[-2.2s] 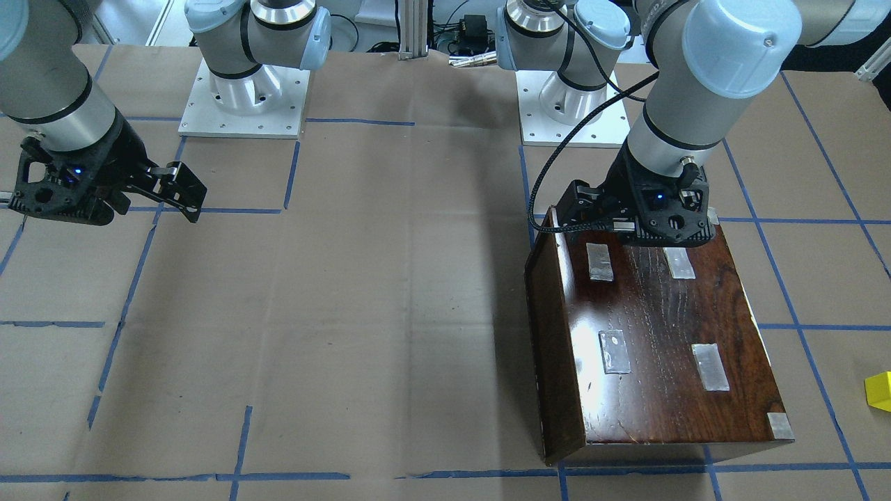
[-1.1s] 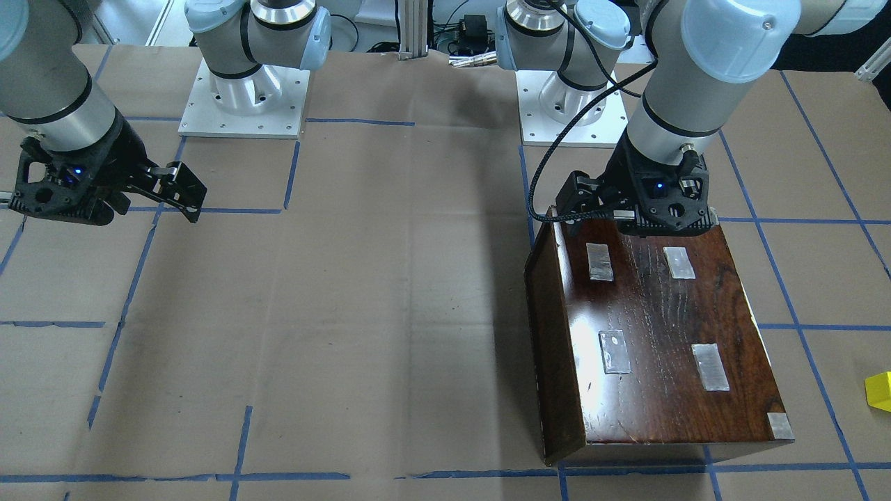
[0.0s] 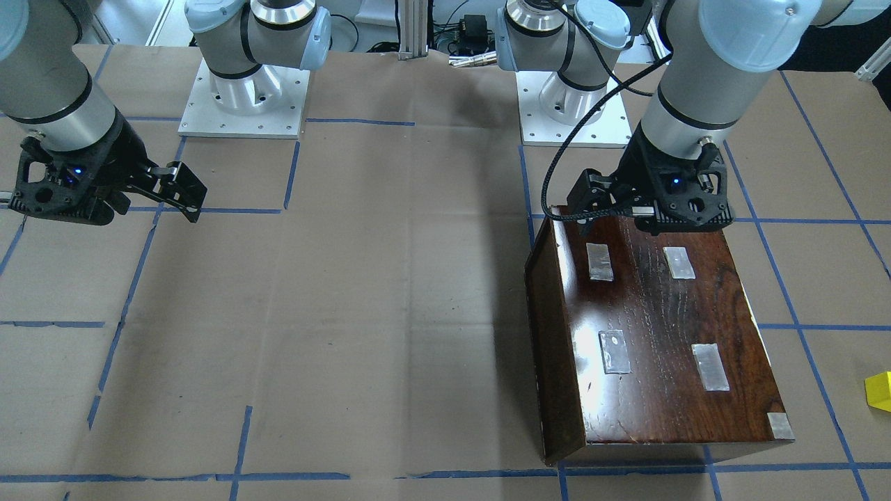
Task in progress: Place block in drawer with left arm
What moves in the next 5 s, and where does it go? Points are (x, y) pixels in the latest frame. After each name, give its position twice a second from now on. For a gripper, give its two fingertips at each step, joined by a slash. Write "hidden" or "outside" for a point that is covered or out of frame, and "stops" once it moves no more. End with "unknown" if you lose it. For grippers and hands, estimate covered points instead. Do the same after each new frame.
light wooden drawer: (665, 331) (665, 331) (665, 331) (665, 331) (665, 331) (665, 331) (665, 331) (665, 331) (665, 331) (673, 331) (686, 330)
robot's left gripper: (650, 233)/(586, 234) (738, 248)/(677, 253) (809, 275)/(753, 281) (817, 299)/(771, 307) (807, 312)/(765, 316) (791, 324)/(750, 321) (787, 329)/(746, 325) (784, 331)/(745, 328) (785, 334)/(745, 329) (791, 334)/(750, 328) (800, 327)/(758, 322)

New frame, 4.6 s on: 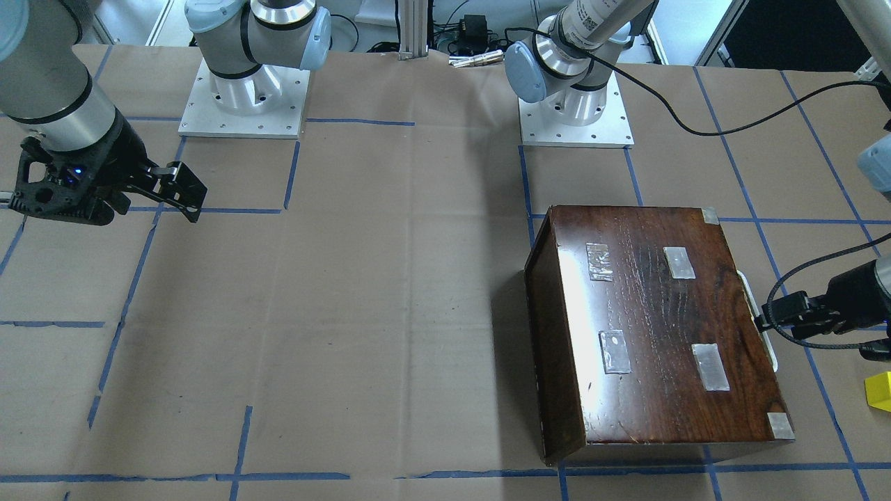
light wooden drawer: (674, 331) (687, 330) (700, 329) (711, 329) (721, 330) (729, 330) (735, 330) (740, 331) (746, 331) (750, 332) (753, 333)
robot's left gripper: (791, 334)/(751, 328) (802, 327)/(759, 322) (818, 323)/(775, 320) (828, 320)/(785, 318) (839, 318)/(795, 317) (848, 316)/(803, 315) (854, 312)/(808, 312) (862, 312)/(816, 312) (868, 312)/(822, 312) (882, 309)/(834, 309) outside/(870, 309)

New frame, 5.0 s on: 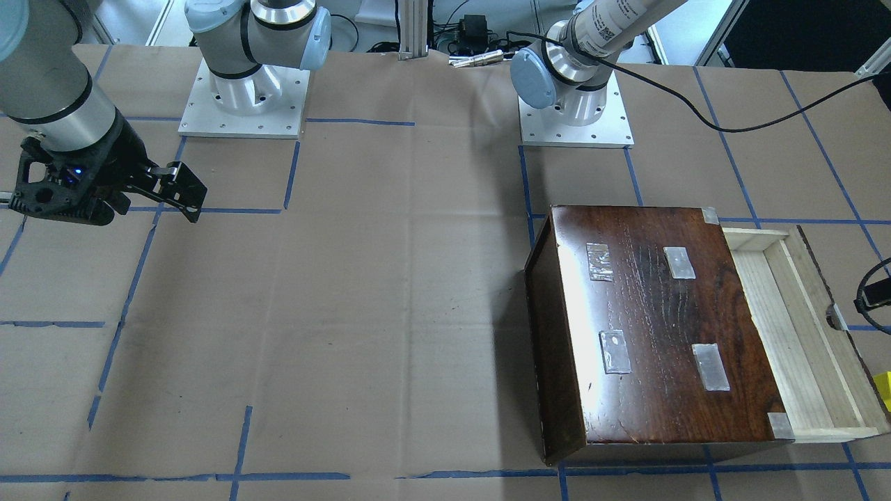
yellow block: (887, 391) (887, 391) (887, 391) (887, 391) (887, 391) (887, 391) (884, 368) (877, 319) (871, 270) (851, 257) (816, 286)
robot's left gripper: outside/(867, 308) outside outside outside/(885, 379) outside/(872, 382) outside/(872, 387) outside/(876, 378) outside outside/(888, 242) (858, 261)/(825, 258) (827, 289)/(795, 287)

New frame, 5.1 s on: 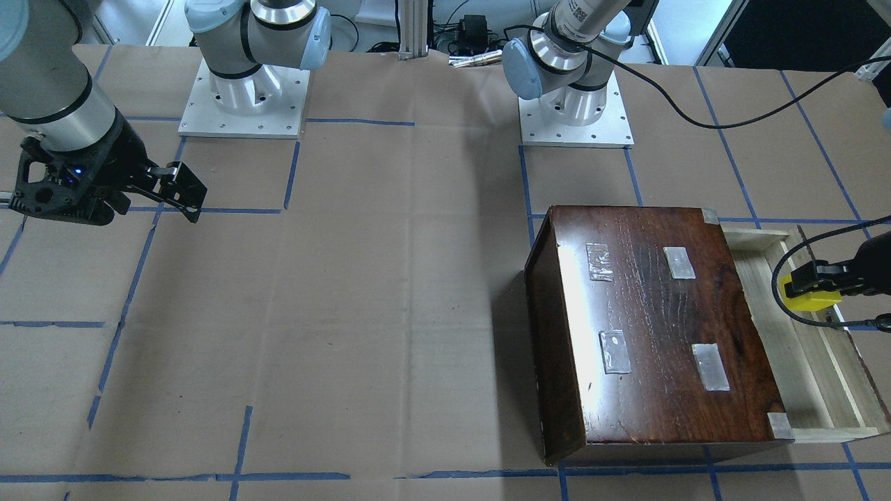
yellow block: (809, 292) (795, 302) (782, 312) (777, 319) stops
robot's left gripper: (821, 292)/(789, 291) (790, 308)/(761, 306) (781, 316)/(752, 313) (782, 321)/(753, 318) (791, 327)/(756, 324) (804, 325)/(765, 323) (836, 297)/(779, 295) (786, 267)/(725, 270) (711, 245)/(646, 253) (693, 245)/(630, 254) (692, 243)/(628, 252)

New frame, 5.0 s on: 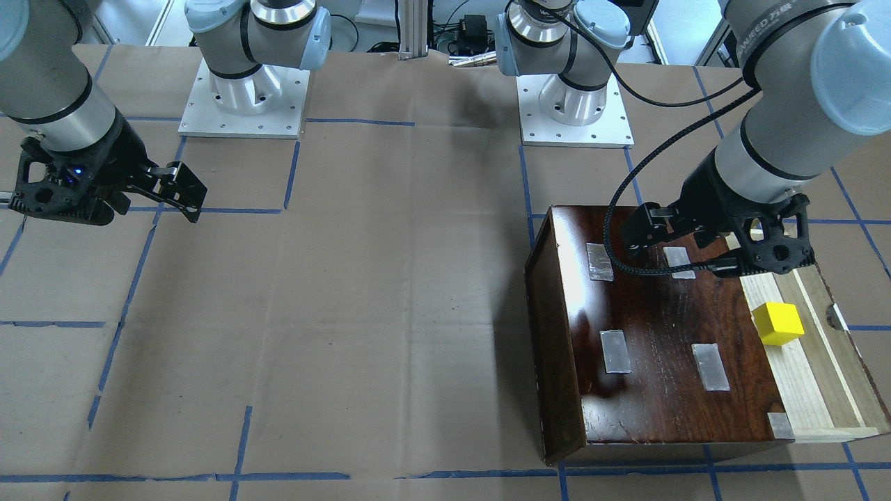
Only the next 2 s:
robot's left gripper: (692, 244)/(629, 253) (659, 238)/(593, 245) (628, 219)/(562, 222) (625, 206)/(562, 210) (623, 223)/(561, 227)

